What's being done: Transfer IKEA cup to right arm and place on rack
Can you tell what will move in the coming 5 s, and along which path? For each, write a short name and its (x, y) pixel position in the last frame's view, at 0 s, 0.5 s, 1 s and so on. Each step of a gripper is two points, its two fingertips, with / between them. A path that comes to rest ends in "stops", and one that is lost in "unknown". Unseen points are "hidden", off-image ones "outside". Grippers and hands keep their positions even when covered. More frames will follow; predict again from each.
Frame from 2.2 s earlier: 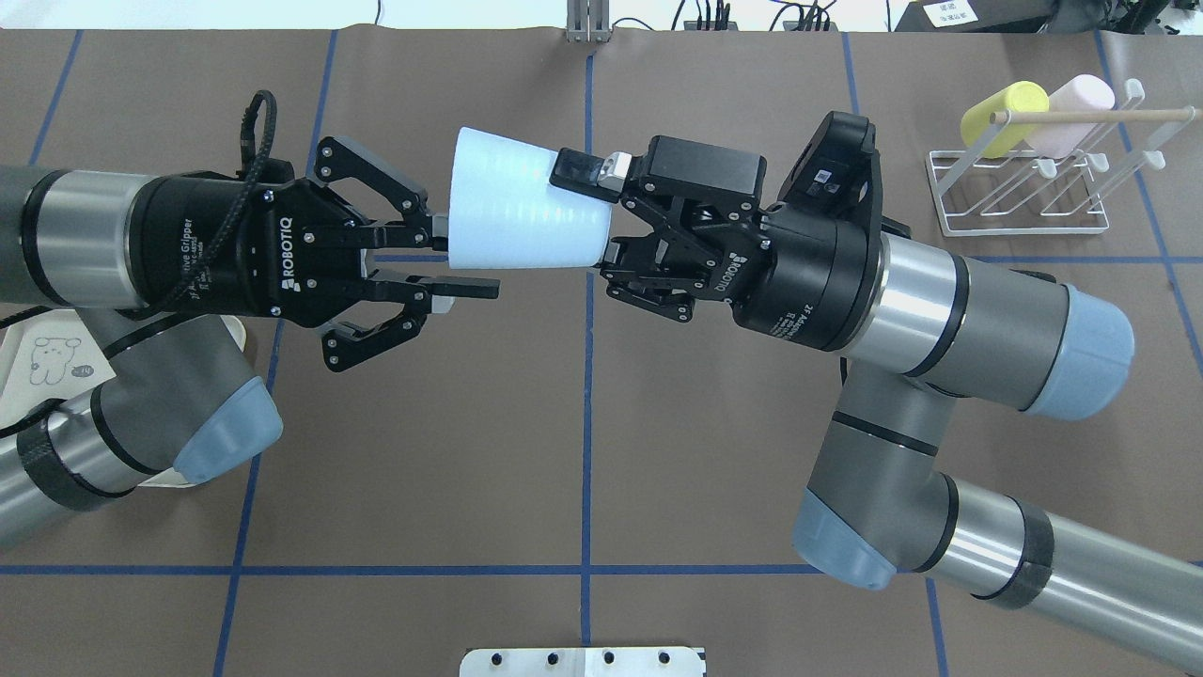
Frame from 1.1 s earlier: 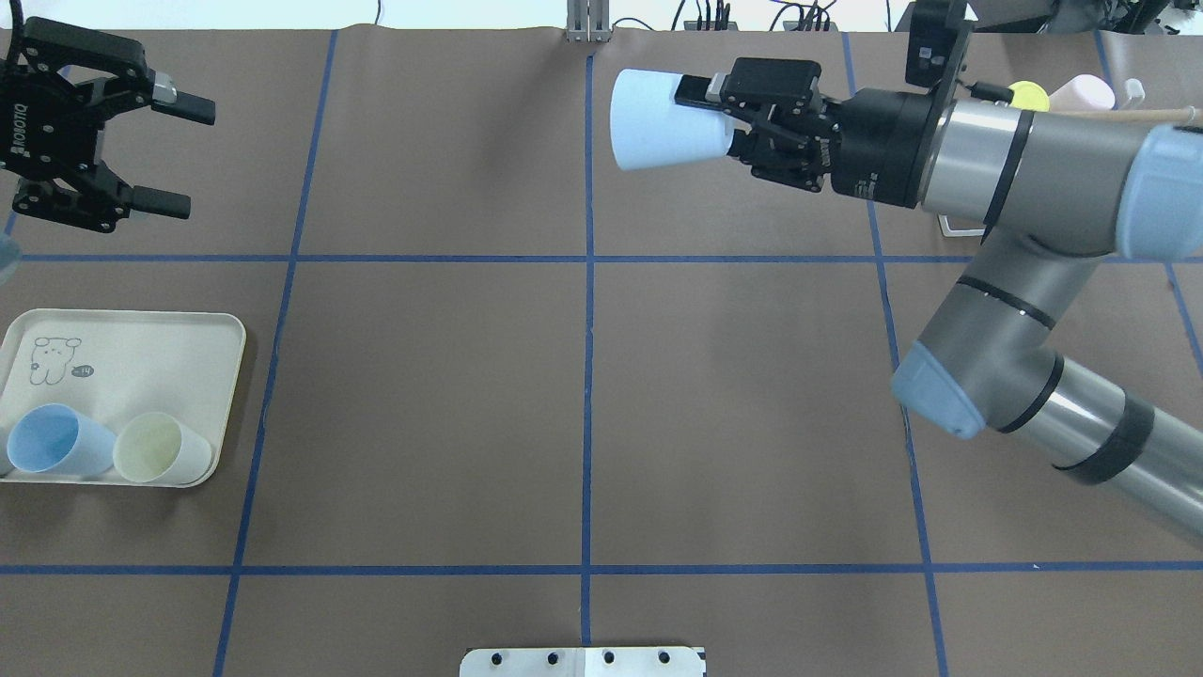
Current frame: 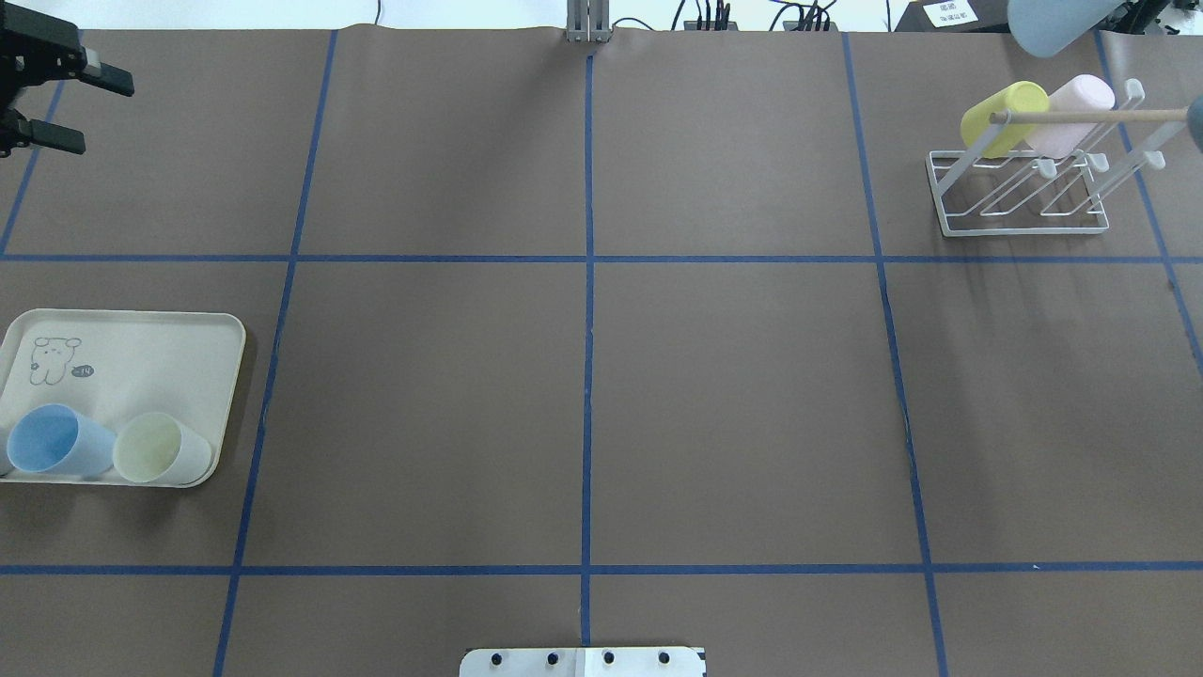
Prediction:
light blue cup: (1062, 11) (1138, 13) (1151, 26) (1158, 50) (1158, 64) (1161, 80) (1149, 91) (1136, 103) (1124, 115) hidden hidden
robot's left gripper: (86, 141)/(130, 88) (46, 118)/(106, 77) outside/(61, 99) outside/(41, 119) outside/(14, 155) outside outside outside outside outside outside
robot's right gripper: outside outside outside (1143, 23)/(1197, 21) (1142, 38)/(1195, 38) (1146, 53)/(1198, 53) (1144, 64)/(1195, 64) (1121, 77)/(1185, 76) (1095, 44)/(1166, 43) (1070, 12)/(1143, 22) (994, 113)/(1064, 134)

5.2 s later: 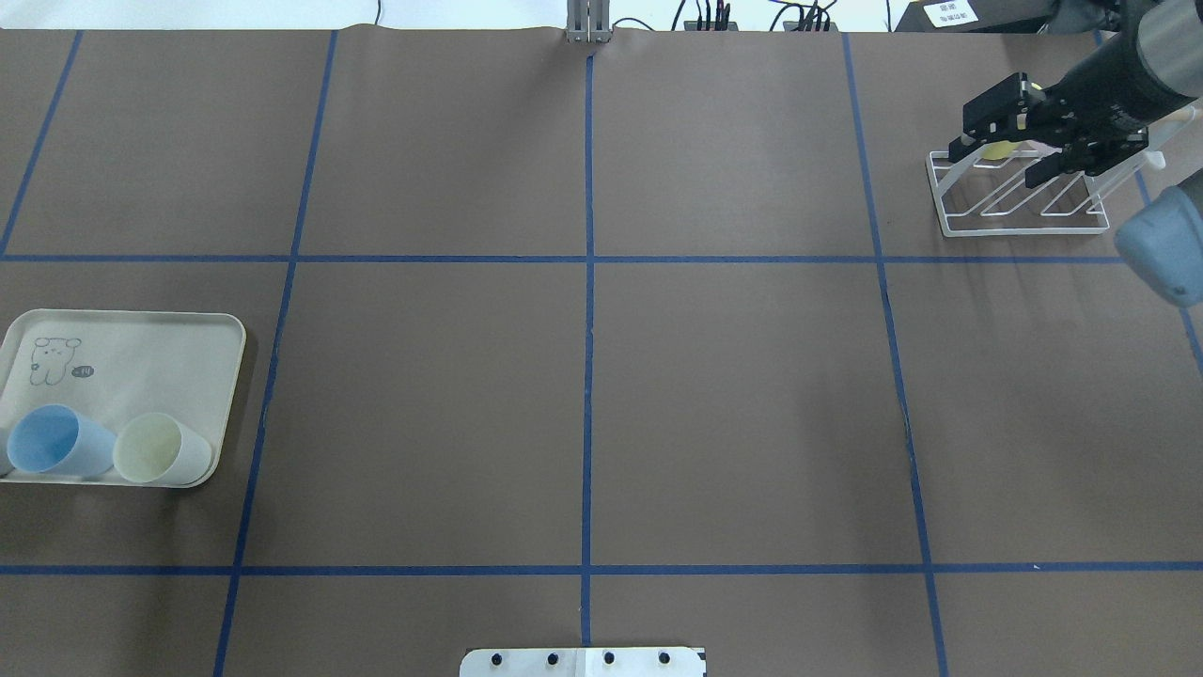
grey cup: (2, 448) (2, 448) (2, 448) (14, 403) (38, 318) (107, 257) (274, 249) (405, 239) (509, 227) (537, 222) (545, 225)
robot's left gripper: outside outside outside outside outside (54, 279)/(56, 278) (227, 274)/(229, 272) (413, 284)/(414, 282) (479, 283)/(480, 279) (502, 284)/(501, 280) (507, 285)/(506, 281)
robot's right gripper: (953, 150)/(1023, 172) (904, 193)/(974, 212) (884, 205)/(954, 223) (847, 222)/(917, 241) (789, 209)/(858, 240) (749, 191)/(806, 241) (723, 172)/(760, 239) (693, 181)/(709, 255) (681, 188)/(681, 264) (646, 190)/(638, 272) (616, 196)/(606, 281)

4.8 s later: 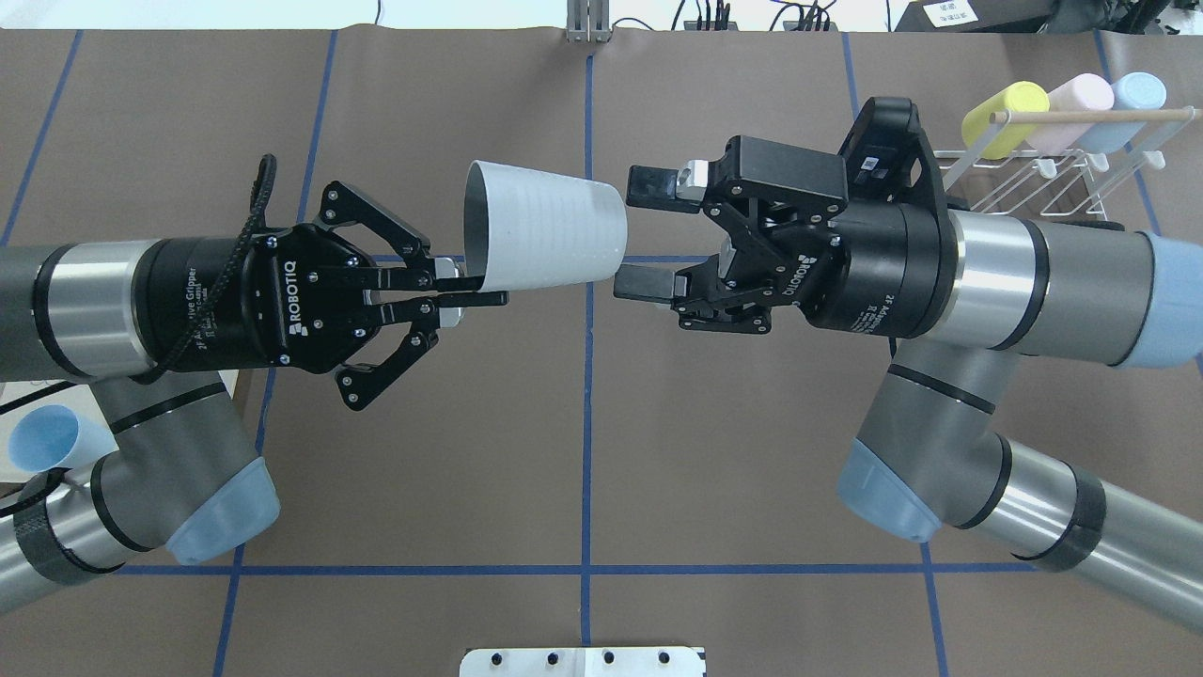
grey cup: (545, 228) (555, 222) (568, 226) (574, 231) (578, 230) (638, 191) (712, 181) (787, 181) (849, 166) (942, 140) (1007, 142)
robot's left gripper: (508, 291)/(507, 287) (511, 281)/(511, 277) (532, 294)/(532, 289) (528, 305)/(526, 291) (504, 341)/(489, 240) (435, 373)/(412, 248) (363, 326)/(378, 237) (218, 325)/(246, 276) (121, 313)/(164, 287) (77, 292)/(132, 272) (44, 278)/(109, 267)
robot's right gripper: (624, 190)/(613, 275) (602, 195)/(591, 281) (585, 181)/(573, 271) (578, 190)/(568, 261) (585, 191)/(576, 255) (658, 145)/(653, 204) (710, 165)/(724, 201) (777, 157)/(802, 182) (849, 142)/(882, 158) (926, 117)/(967, 124) (992, 119)/(1040, 121)

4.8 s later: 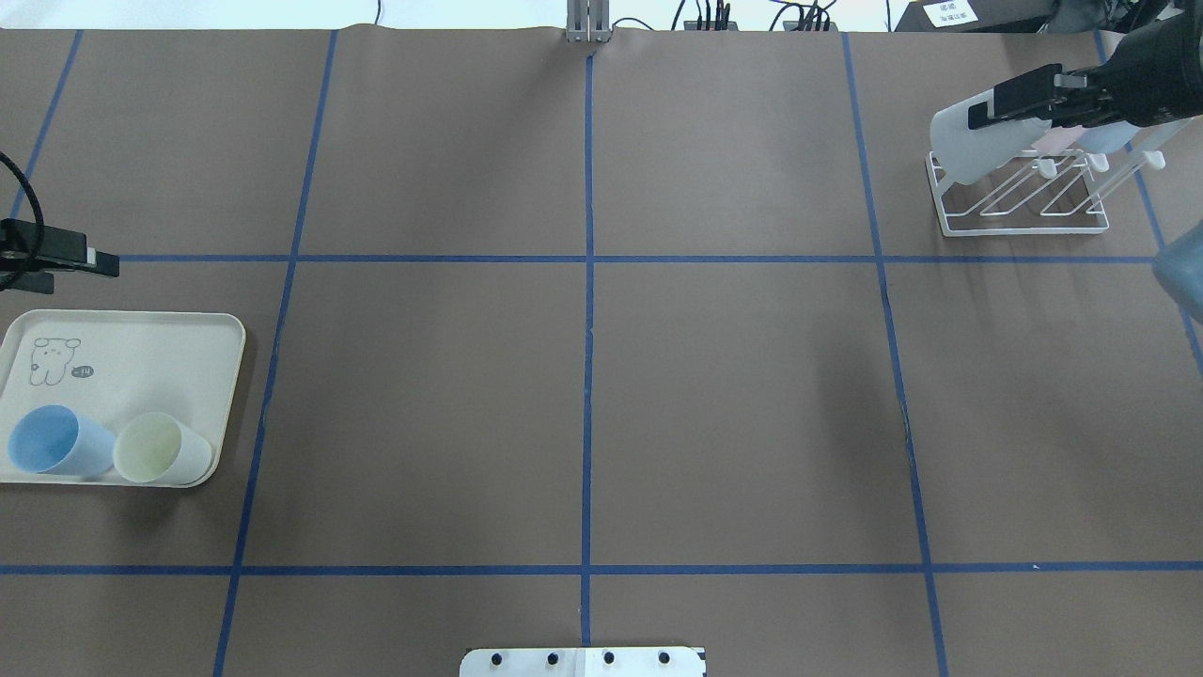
grey cup: (989, 135) (1040, 154) (1076, 168) (1080, 173) (1077, 168) (1076, 167) (1075, 170) (1068, 173) (1045, 181) (1026, 187) (1026, 187)
robot's left gripper: (58, 283)/(117, 268) (21, 271)/(93, 264) (6, 281)/(81, 274) outside/(63, 289) outside/(45, 302) outside/(39, 311) outside/(33, 327) outside/(37, 364) outside/(51, 401) outside/(49, 436) outside/(62, 458)
robot's right gripper: (969, 116)/(1015, 120) (1030, 130)/(1081, 129) (1054, 151)/(1108, 146) (1055, 156)/(1109, 151) (1050, 146)/(1103, 141) (1051, 150)/(1103, 144) (1050, 153)/(1102, 147) (1044, 157)/(1095, 151) (1028, 154)/(1093, 146) (1020, 144)/(1091, 137) (1032, 144)/(1106, 138)

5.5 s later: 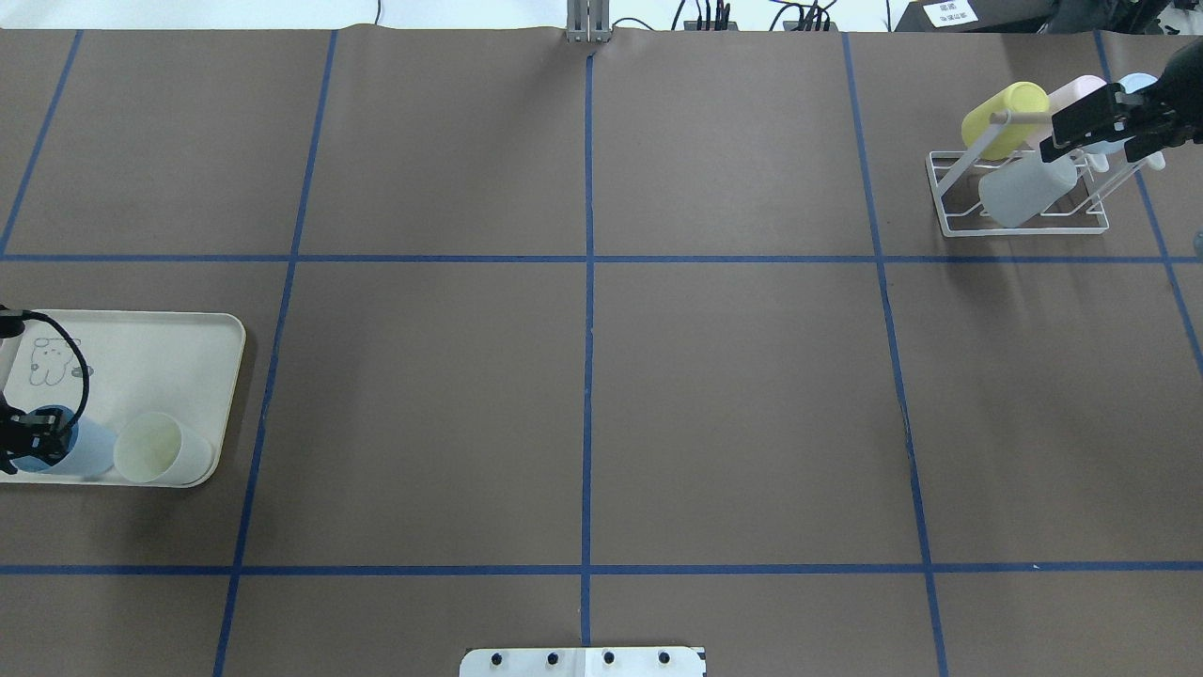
light blue cup: (60, 442) (48, 417) (63, 376) (130, 305) (222, 260) (346, 253) (433, 241) (469, 220) (474, 233) (484, 262) (495, 284)
robot's left gripper: (12, 464)/(71, 459) (41, 444)/(44, 444) outside/(2, 388) (61, 326)/(65, 325) (199, 270)/(202, 268) (325, 290)/(327, 287) (423, 292)/(425, 288) (450, 277)/(450, 272) (457, 302)/(457, 296) (467, 344)/(467, 338) (482, 357)/(481, 351)
robot's right gripper: (1043, 150)/(1121, 149) (1040, 150)/(1118, 149) (1008, 156)/(1086, 160) (934, 180)/(1012, 196) (841, 177)/(907, 217) (794, 166)/(842, 224) (770, 167)/(802, 226) (710, 156)/(723, 227) (641, 177)/(635, 260) (591, 189)/(586, 275) (569, 215)/(566, 298)

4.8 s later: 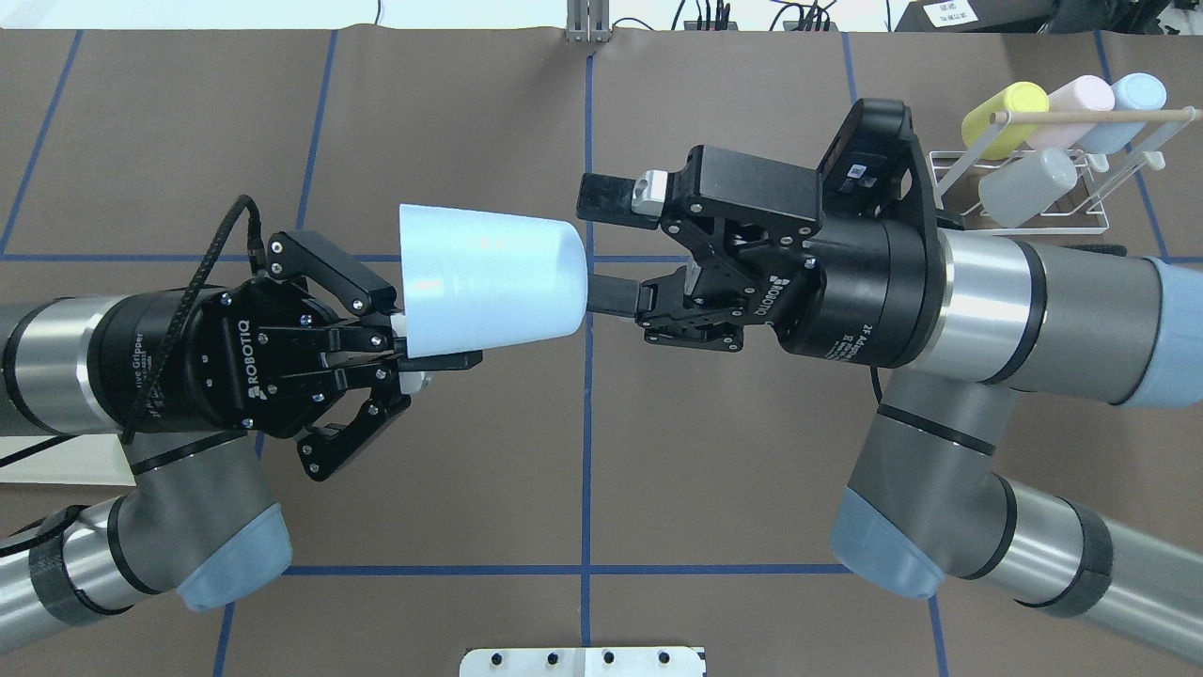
light blue cup: (491, 280) (503, 291) (512, 298) (512, 295) (527, 262) (579, 207) (702, 176) (858, 107) (1005, 119) (1128, 143) (1159, 156)
robot's left gripper: (475, 350)/(474, 344) (490, 365)/(489, 358) (495, 369)/(495, 362) (493, 387)/(486, 339) (393, 375)/(350, 222) (304, 312)/(283, 185) (235, 305)/(261, 222) (191, 309)/(222, 238) (178, 300)/(212, 232) (153, 275)/(189, 211) (102, 256)/(144, 202)
robot's right gripper: (575, 201)/(571, 286) (556, 237)/(554, 316) (542, 243)/(542, 314) (534, 247)/(535, 306) (550, 218)/(548, 278) (621, 148)/(620, 204) (716, 140)/(725, 178) (857, 70)/(884, 99) (1032, 84)/(1076, 92) (1127, 129)/(1184, 119) (1152, 135)/outside

